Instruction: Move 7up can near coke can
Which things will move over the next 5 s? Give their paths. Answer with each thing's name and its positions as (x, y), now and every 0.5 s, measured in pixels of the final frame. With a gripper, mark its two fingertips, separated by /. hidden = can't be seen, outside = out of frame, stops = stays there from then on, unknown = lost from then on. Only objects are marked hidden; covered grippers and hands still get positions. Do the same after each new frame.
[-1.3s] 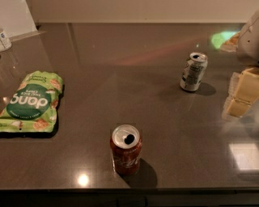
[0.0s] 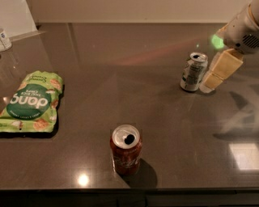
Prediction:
7up can: (193, 72) (193, 72) (193, 72) (193, 72) (193, 72) (192, 72) (190, 73) (187, 76) (185, 82) (178, 99) (175, 110)
robot gripper: (203, 90)/(215, 34) (199, 84)/(213, 36) (194, 79)/(210, 38) (193, 82)/(210, 43) (191, 80)/(200, 54) (190, 76)/(195, 60) (189, 77)/(191, 64) (188, 80)/(189, 66) (186, 87)/(186, 72) (181, 106)/(178, 86) (178, 118)/(173, 96)

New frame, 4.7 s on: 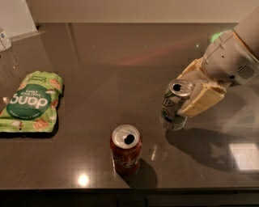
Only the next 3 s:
7up can: (176, 105) (174, 112) (172, 120) (170, 127) (165, 134) (163, 135) (162, 135)
robot gripper: (179, 113)/(175, 91) (177, 121)/(172, 98) (176, 129)/(169, 106) (173, 136)/(165, 113) (169, 144)/(160, 120) (171, 150)/(158, 113) (185, 169)/(157, 94)

